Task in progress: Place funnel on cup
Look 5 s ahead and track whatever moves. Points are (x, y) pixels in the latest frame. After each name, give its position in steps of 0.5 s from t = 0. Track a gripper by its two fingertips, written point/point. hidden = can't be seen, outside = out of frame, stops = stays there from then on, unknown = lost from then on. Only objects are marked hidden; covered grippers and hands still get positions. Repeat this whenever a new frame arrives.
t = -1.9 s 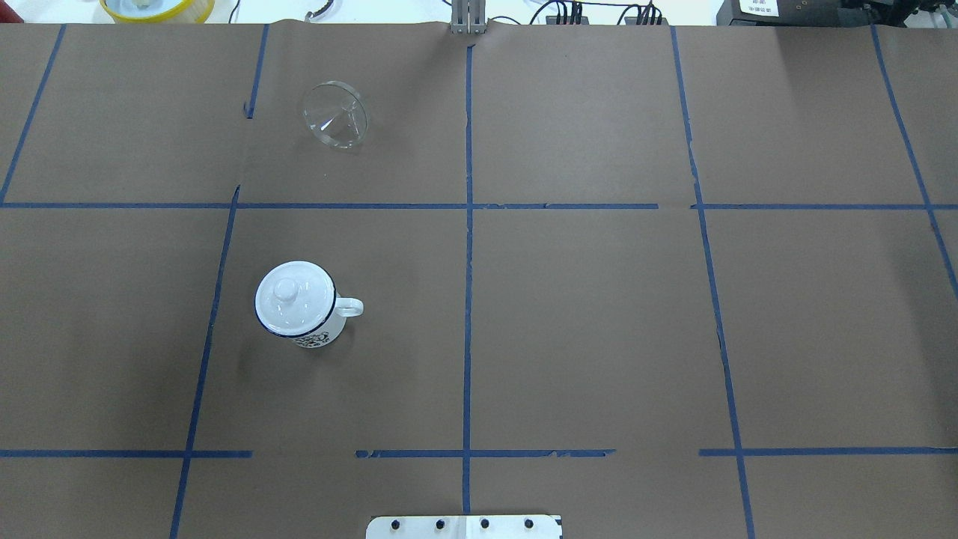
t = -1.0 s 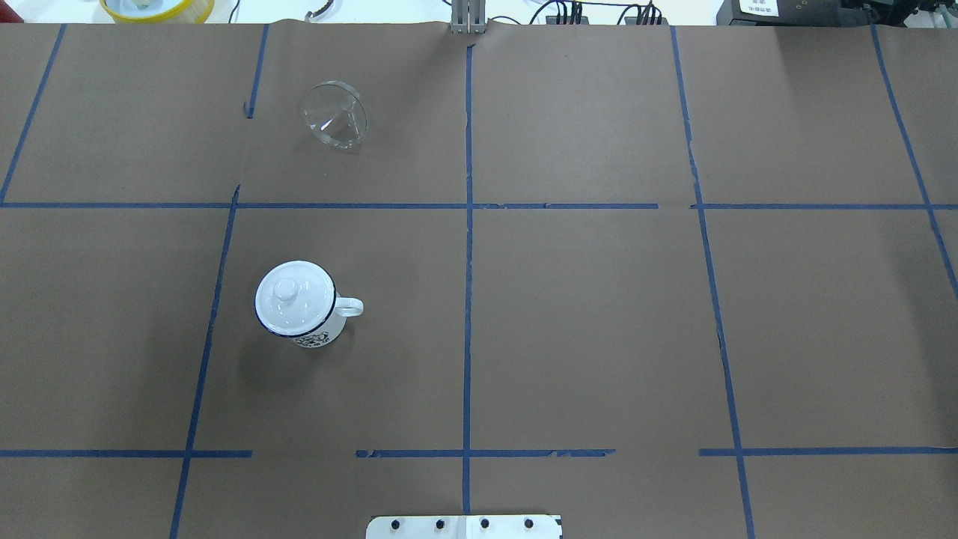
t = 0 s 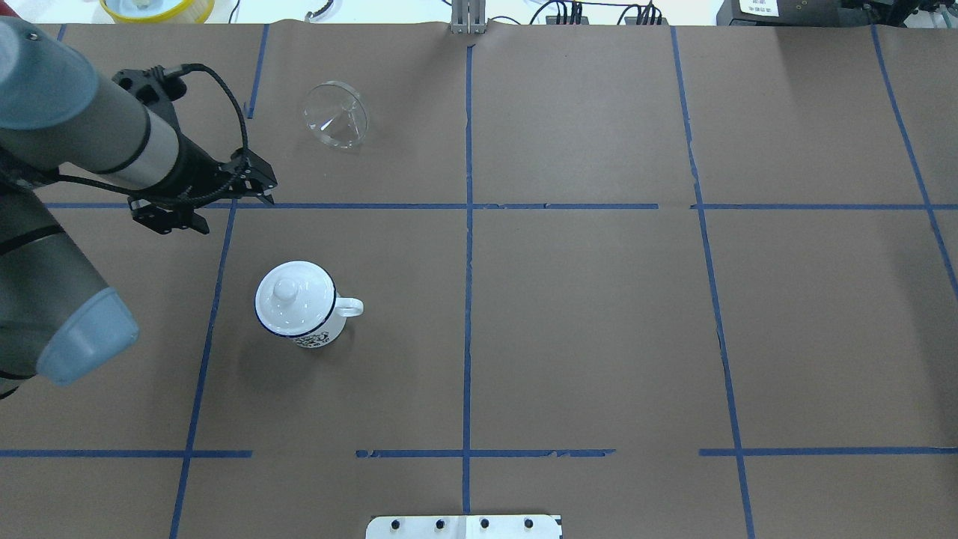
white round lid: (293, 296) (293, 296) (293, 296) (293, 296) (293, 296) (293, 296) (293, 296) (256, 308) (216, 321) (200, 343) (211, 367)
robot's left gripper: (205, 226)/(264, 201) (247, 263)/(306, 239) (256, 285)/(315, 262) (257, 290)/(310, 269) (256, 294)/(305, 274) (261, 299)/(308, 280) (275, 295)/(298, 285) (246, 281)/(270, 270) (191, 306)/(216, 295) (181, 357)/(204, 344) (199, 380)/(221, 367)

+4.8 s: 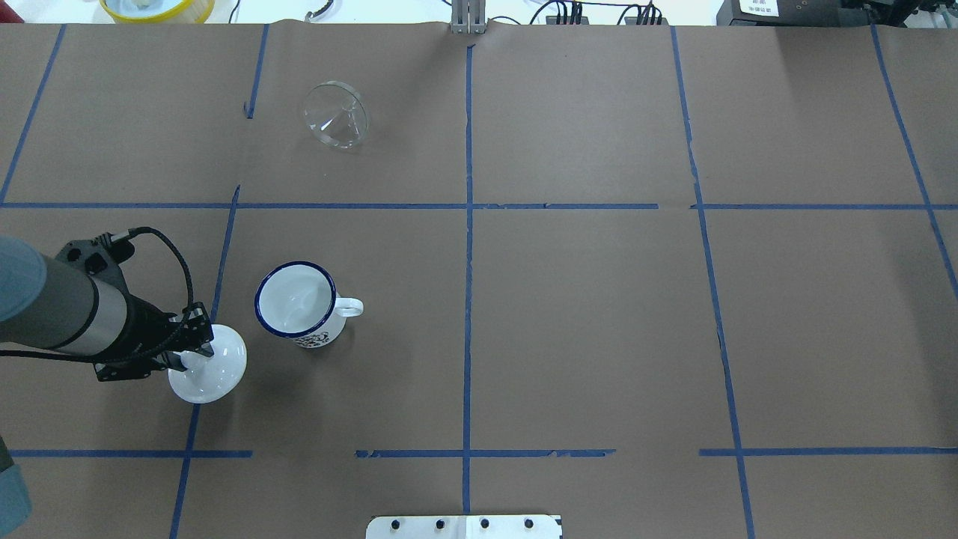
white round lid: (207, 364) (220, 374) (226, 376) stops
robot's left gripper: (194, 379)/(216, 366) (206, 379)/(227, 367) (208, 377)/(230, 365) (210, 376)/(231, 364) (193, 380)/(243, 352) (161, 325)/(211, 297) (160, 221)/(206, 192) (223, 175)/(253, 134) (278, 117)/(288, 66) (311, 112)/(311, 59) (316, 116)/(315, 64)

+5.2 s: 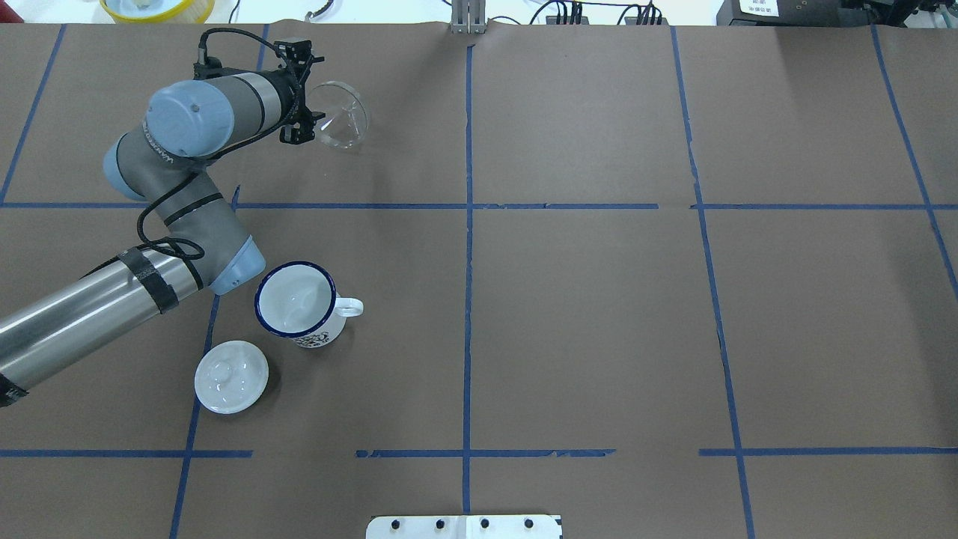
clear glass funnel: (335, 115) (335, 115) (335, 115) (338, 108) (316, 142) (293, 177) (283, 233) (285, 272) (281, 280) (279, 292) (283, 294)
robot's left gripper: (319, 112)/(318, 61) (327, 103)/(326, 57) (330, 90)/(330, 68) (339, 68)/(339, 65) (359, 57)/(359, 55) (326, 120)/(327, 117) (305, 199)/(307, 197) (309, 240)/(310, 238) (302, 253)/(303, 251) (306, 263)/(308, 261) (310, 270)/(311, 268)

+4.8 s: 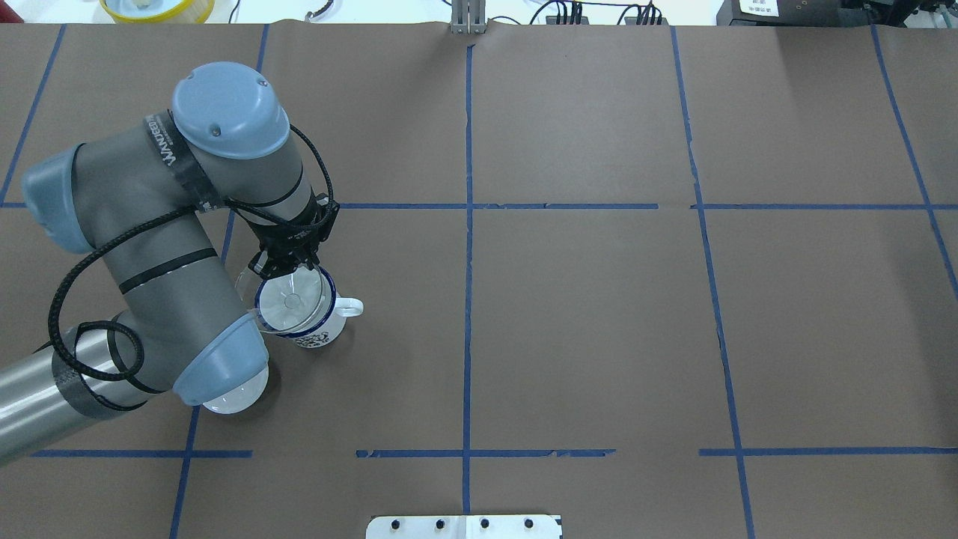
robot's left gripper: (309, 267)/(311, 266) (312, 271)/(314, 269) (314, 271)/(316, 270) (317, 271)/(319, 269) (316, 271)/(320, 269) (290, 277)/(337, 245) (209, 216)/(275, 194) (59, 166)/(132, 160) outside outside outside

